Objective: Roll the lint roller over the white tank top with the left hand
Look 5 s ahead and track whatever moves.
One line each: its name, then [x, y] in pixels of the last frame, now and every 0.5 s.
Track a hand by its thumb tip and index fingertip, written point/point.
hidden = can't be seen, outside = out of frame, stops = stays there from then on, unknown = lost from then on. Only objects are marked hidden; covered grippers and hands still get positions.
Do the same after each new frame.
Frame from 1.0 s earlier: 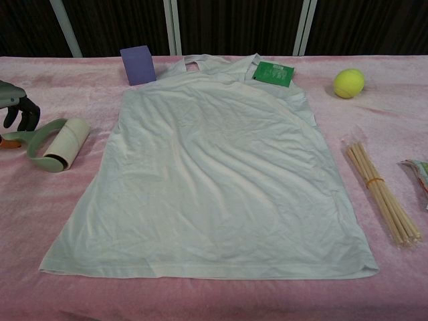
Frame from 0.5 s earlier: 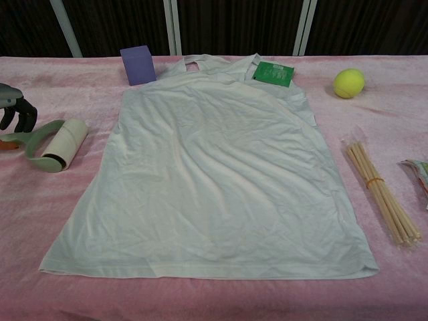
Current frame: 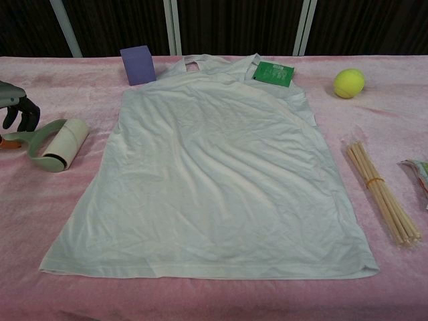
green lint roller: [45, 143] [43, 133] [75, 112] [113, 114] [141, 133] [148, 145] [172, 148] [179, 148] [148, 145] [127, 144] [154, 145]
left robot hand: [21, 144]/[29, 133] [21, 137]/[26, 124] [50, 117]/[55, 104] [90, 116]/[95, 103] [121, 133]/[126, 121] [131, 144]/[137, 131] [154, 150]/[159, 137] [159, 148]/[164, 136] [128, 144]/[134, 132] [109, 142]/[115, 130] [136, 144]/[142, 132]

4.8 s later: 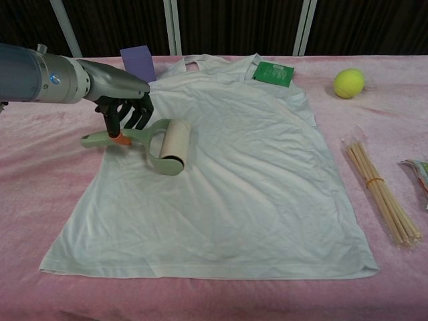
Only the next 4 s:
green lint roller: [147, 144] [164, 147] [150, 145] [123, 133] [78, 128] [48, 132] [47, 139] [50, 146] [50, 146]
left robot hand: [131, 142]/[137, 130] [144, 147]/[150, 134] [128, 146]/[135, 134] [103, 135]/[108, 123] [52, 131]/[58, 118] [19, 136]/[27, 123] [16, 142]/[37, 120] [15, 147]/[54, 114] outside

